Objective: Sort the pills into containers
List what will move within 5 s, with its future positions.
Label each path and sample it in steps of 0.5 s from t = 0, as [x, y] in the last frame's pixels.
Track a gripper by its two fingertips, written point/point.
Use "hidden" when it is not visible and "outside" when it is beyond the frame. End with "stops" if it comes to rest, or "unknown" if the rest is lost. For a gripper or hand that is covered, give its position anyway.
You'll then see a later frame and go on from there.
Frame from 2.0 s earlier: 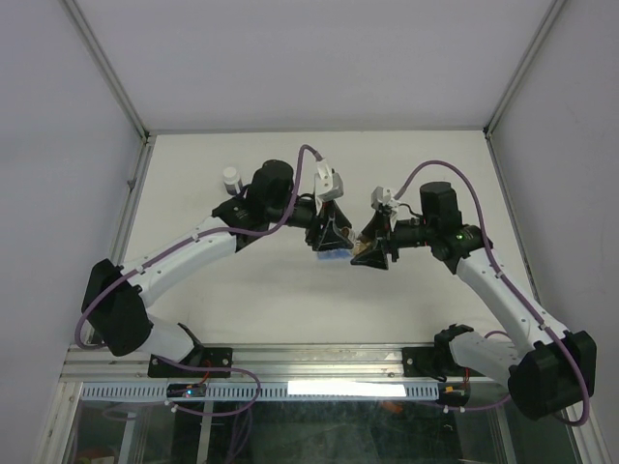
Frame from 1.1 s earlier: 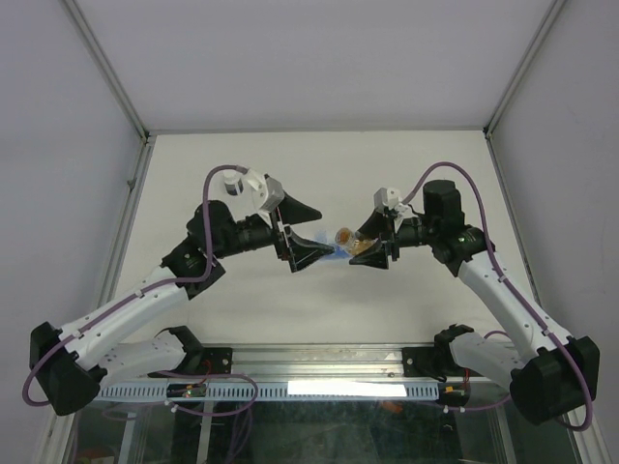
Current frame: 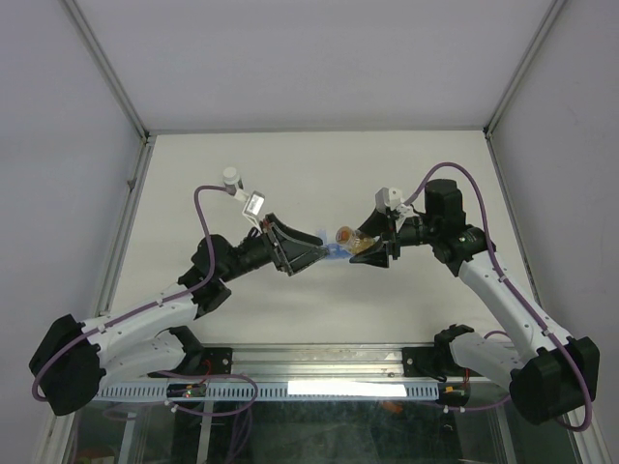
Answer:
robot's left gripper: [322, 240]/[329, 249] [329, 238]/[342, 244] [328, 235]/[342, 240] [332, 232]/[350, 235] [337, 232]/[357, 232] [336, 233]/[356, 233] [341, 231]/[355, 231] [343, 230]/[356, 232] [354, 235]/[361, 248] [353, 229]/[358, 261] [327, 219]/[341, 257]

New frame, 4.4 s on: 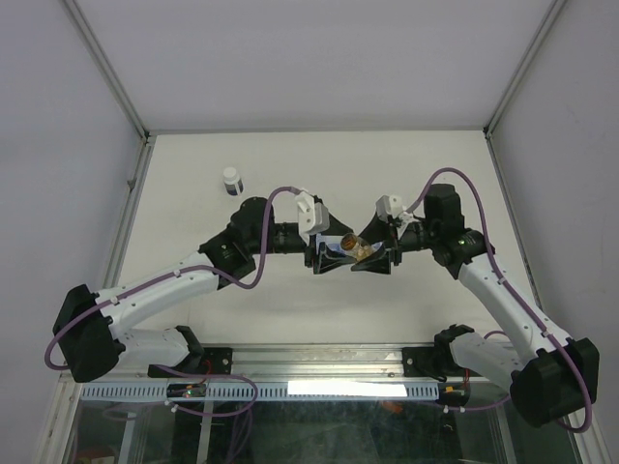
robot's left gripper: [354, 233]/[357, 259] [331, 218]/[345, 258] [332, 235]/[354, 249] [341, 231]/[360, 238] [345, 235]/[358, 240] [350, 234]/[356, 246] [347, 218]/[356, 257] [317, 213]/[334, 239] [335, 222]/[359, 233] [340, 228]/[359, 237] [346, 233]/[358, 239]

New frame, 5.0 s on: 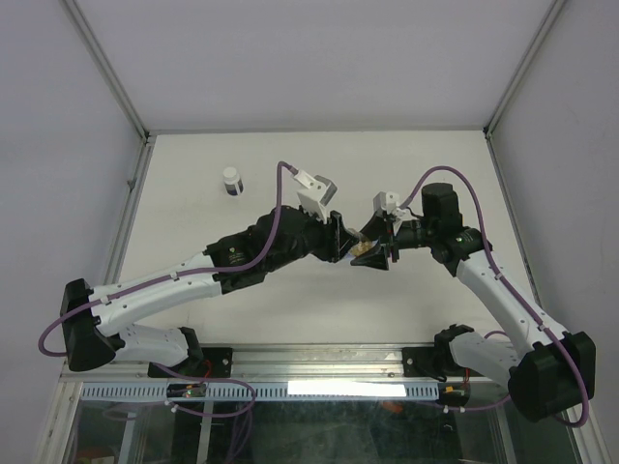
robot's left gripper: [346, 233]/[358, 239] [348, 232]/[353, 252] [344, 225]/[348, 264] [317, 222]/[335, 245] [332, 223]/[359, 237] [341, 228]/[359, 237] [347, 232]/[358, 240] [351, 231]/[354, 249] [341, 216]/[349, 258] [327, 216]/[347, 237] [337, 227]/[361, 241]

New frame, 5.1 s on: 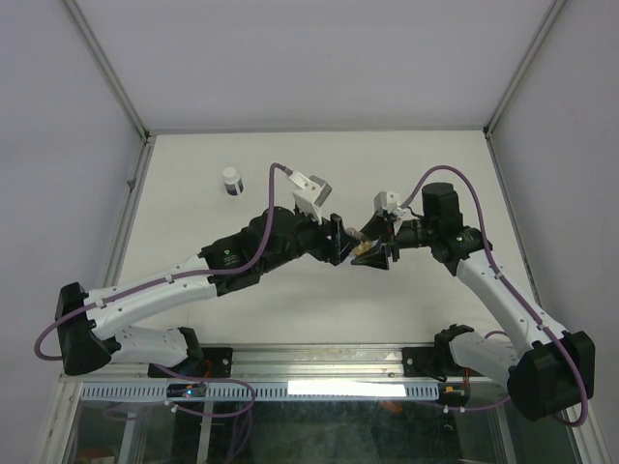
robot's left gripper: [339, 228]/[360, 239] [345, 230]/[360, 238] [350, 233]/[360, 242] [353, 231]/[355, 253] [328, 218]/[342, 258] [330, 229]/[350, 242] [342, 229]/[359, 238] [348, 233]/[358, 239] [353, 234]/[358, 247] [353, 237]/[351, 268] [326, 235]/[335, 270]

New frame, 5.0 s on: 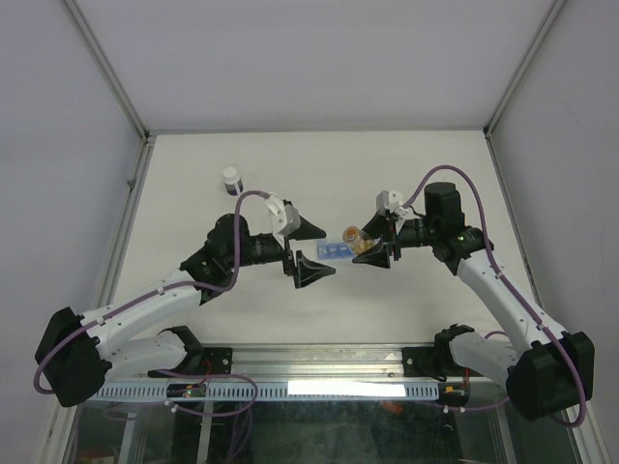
robot's left gripper: [326, 233]/[336, 268] [339, 225]/[362, 244] [343, 225]/[365, 238] [347, 229]/[364, 238] [352, 233]/[362, 242] [358, 236]/[358, 252] [345, 228]/[348, 269] [335, 229]/[351, 253] [341, 226]/[366, 242] [351, 228]/[366, 238] [353, 229]/[364, 237]

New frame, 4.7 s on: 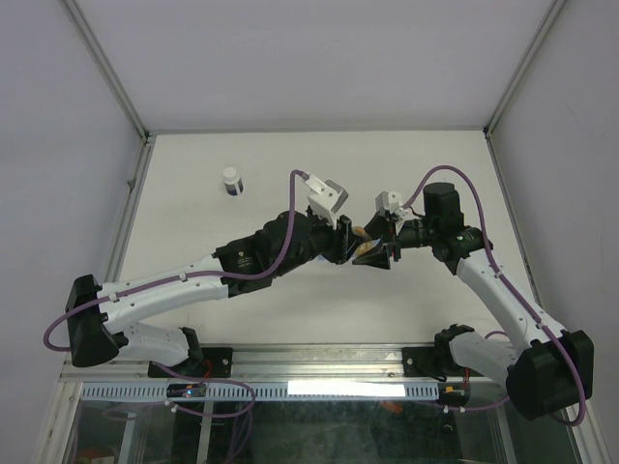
robot's left gripper: [353, 229]/[364, 237] [354, 227]/[361, 239] [354, 225]/[355, 249] [327, 213]/[340, 250] [337, 227]/[362, 248] [337, 224]/[364, 241] [350, 229]/[361, 237] [354, 233]/[360, 247] [354, 222]/[350, 259] [323, 208]/[336, 242] [333, 222]/[360, 239]

